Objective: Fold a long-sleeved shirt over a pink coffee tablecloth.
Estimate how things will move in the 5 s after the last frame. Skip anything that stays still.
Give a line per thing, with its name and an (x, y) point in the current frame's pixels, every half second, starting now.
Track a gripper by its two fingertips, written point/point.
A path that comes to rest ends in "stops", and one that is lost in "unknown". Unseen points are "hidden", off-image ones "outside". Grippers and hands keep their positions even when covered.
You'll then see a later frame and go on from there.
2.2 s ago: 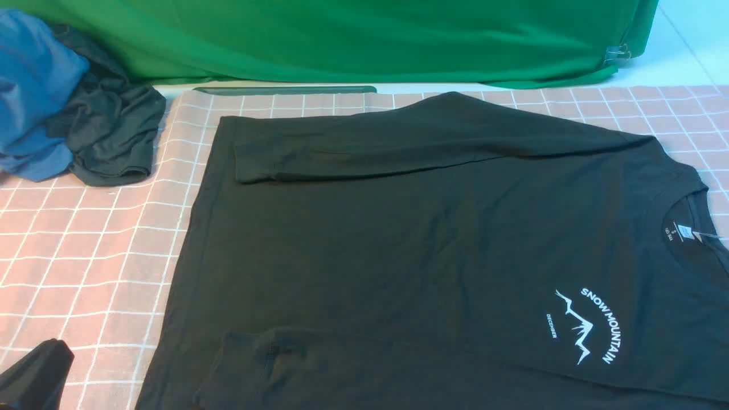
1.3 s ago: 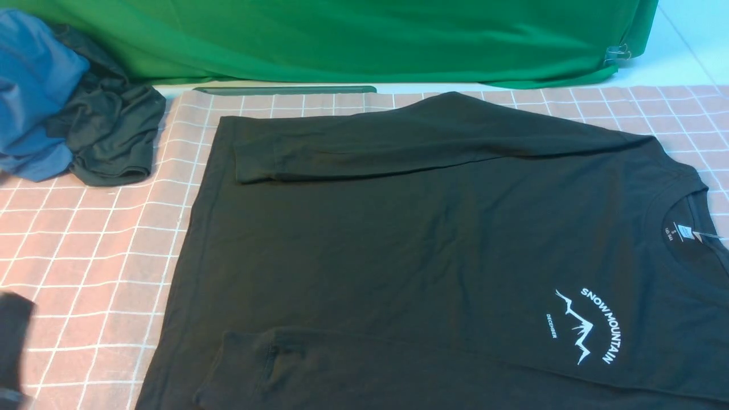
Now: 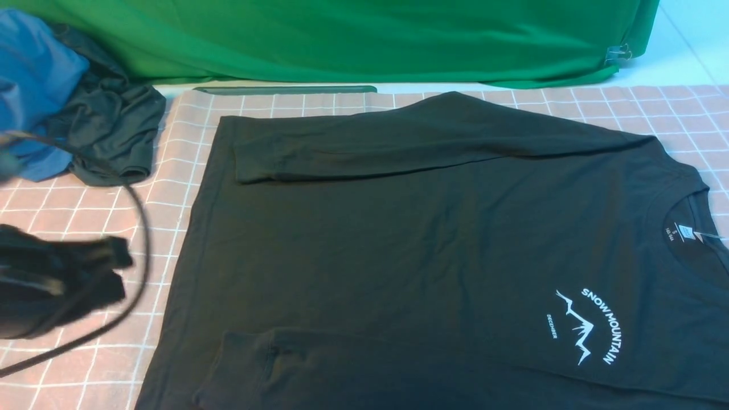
dark long-sleeved shirt: (442, 271) (442, 271) (442, 271) (442, 271) (442, 271) (442, 271) (441, 266) (435, 259) stops
robot's left gripper: (104, 284)/(106, 283) (197, 356)/(198, 355) (215, 361)/(224, 361) (200, 369)/(254, 369) (236, 372)/(242, 371) (254, 237)/(261, 236) (244, 161)/(250, 160) (240, 155)/(245, 153) (227, 156)/(244, 154) (304, 224)/(307, 223) (426, 367)/(450, 375)
robot's right gripper: outside outside outside outside outside outside outside outside outside (708, 234)/(715, 233) (696, 226)/(703, 225)

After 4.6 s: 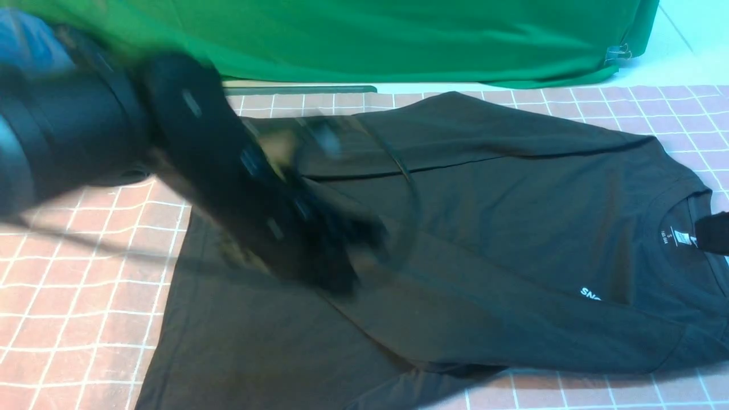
dark long-sleeved shirt: (433, 257) (433, 257) (433, 257) (434, 260) (436, 263) (437, 266) (437, 268) stops
robot's left gripper: (346, 280)/(347, 280) (423, 375)/(458, 387) (434, 351)/(487, 365) (448, 365)/(477, 371) outside outside outside outside outside outside (385, 300)/(403, 300)
robot's right gripper: (703, 228)/(710, 227) (696, 225)/(703, 225) (696, 221)/(705, 220) (696, 218)/(705, 216) (690, 247)/(704, 245) (650, 287)/(681, 282) (639, 325)/(677, 315) (663, 351)/(667, 350) (694, 333)/(697, 331) (694, 326)/(705, 322) (708, 308)/outside

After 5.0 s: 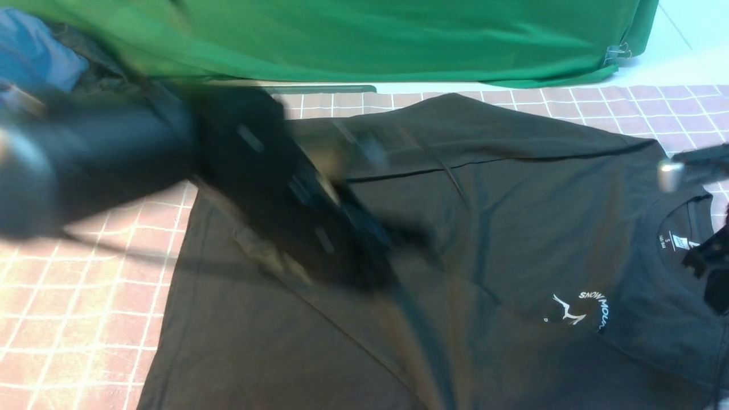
robot's left gripper: (385, 300)/(403, 300) (227, 130)/(233, 127) (222, 176)/(257, 165) (238, 175)/(257, 169) (241, 121)/(243, 120) (237, 108)/(240, 107) (230, 203)/(233, 203) (227, 215)/(230, 214) (193, 218)/(226, 212) (336, 146)/(337, 146) (438, 75)/(440, 74)
robot's right gripper: (708, 308)/outside outside outside (728, 222)/outside (723, 219)/outside (721, 217)/outside (720, 216)/outside (718, 217)/outside (721, 206)/outside outside (711, 161)/(724, 162)

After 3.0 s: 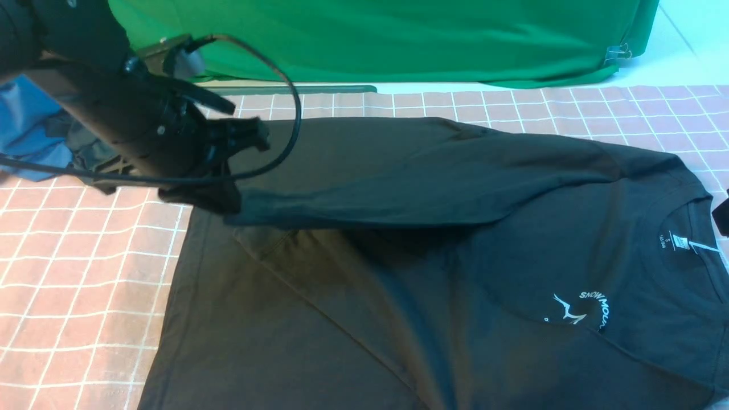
robot's left gripper: (230, 203)/(233, 203) (227, 215)/(230, 214) (193, 218)/(226, 212) (336, 146)/(337, 146) (438, 75)/(440, 74) (411, 75)/(418, 74) (312, 57)/(321, 56) (208, 135)/(219, 135) (186, 133)/(198, 133) (147, 222)/(159, 221) outside
robot's right gripper: (720, 216)/outside (718, 217)/outside (721, 206)/outside outside (711, 161)/(724, 162) (674, 165)/(701, 168) (625, 170)/(656, 179) (625, 150)/(630, 151) (644, 127)/(651, 128) (669, 74)/(701, 80) outside

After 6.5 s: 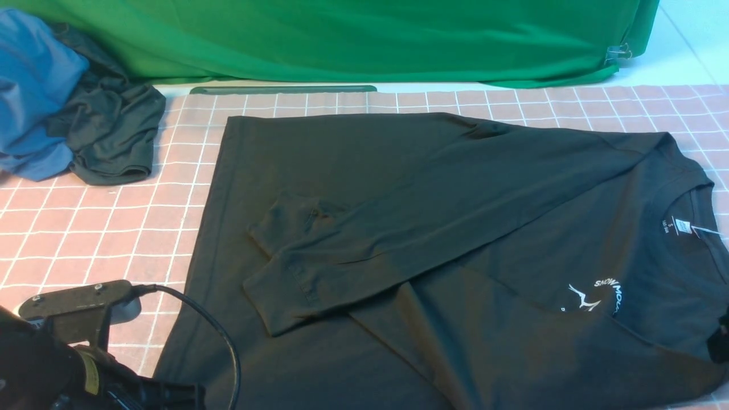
robot's right gripper: (717, 349)/outside (688, 374)/(704, 370) outside outside outside outside outside outside (537, 382)/(541, 379) (529, 405)/(565, 381) outside/(726, 408)

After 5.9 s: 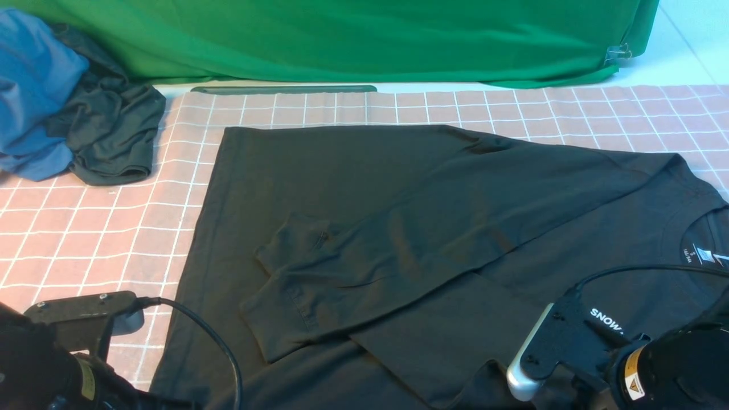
dark long-sleeved shirt: (442, 286) (443, 285) (443, 284) (444, 282) (443, 267) (442, 251) (441, 234) (439, 216) stops
robot's left gripper: outside (143, 389)/(147, 388) (137, 361)/(141, 360) (137, 361)/(141, 360) (137, 346)/(141, 346) (134, 269)/(138, 267) (192, 149)/(195, 147) (196, 127)/(198, 125) (198, 127)/(201, 126) (203, 127)/(206, 126) (210, 115)/(212, 114)
robot's right gripper: outside outside outside/(577, 398) outside/(559, 395) outside (575, 346)/(577, 342) (538, 212)/(540, 210) (508, 164)/(512, 161) (509, 173)/(534, 158) (515, 198)/(528, 186) (521, 151)/(524, 148)

